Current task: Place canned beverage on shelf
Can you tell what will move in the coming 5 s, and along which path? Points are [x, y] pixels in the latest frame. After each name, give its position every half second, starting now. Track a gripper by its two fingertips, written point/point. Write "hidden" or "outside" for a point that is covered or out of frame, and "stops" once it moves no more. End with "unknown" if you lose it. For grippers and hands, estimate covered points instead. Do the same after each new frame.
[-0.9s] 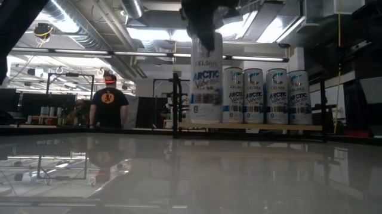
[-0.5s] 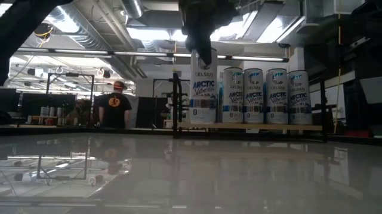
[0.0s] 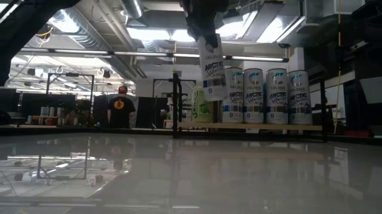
white Celsius Arctic Vibe can: [213, 68] [206, 74] [204, 84] [205, 93] stops
black robot gripper: [215, 48]/[209, 51] [208, 57]/[203, 59] [207, 68]/[202, 70] [211, 74]/[205, 75] [216, 72]/[209, 74] [219, 69]/[211, 71] [224, 58]/[217, 61] [228, 40]/[220, 45] outside outside [89, 12]/[93, 24]

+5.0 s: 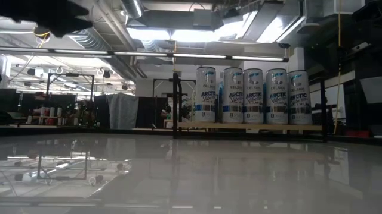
black robot gripper: [89, 12]/[93, 24] [90, 28]/[94, 38] [104, 52]/[103, 59] [105, 54]/[107, 62] [100, 54]/[108, 63] [100, 58]/[108, 68] stops

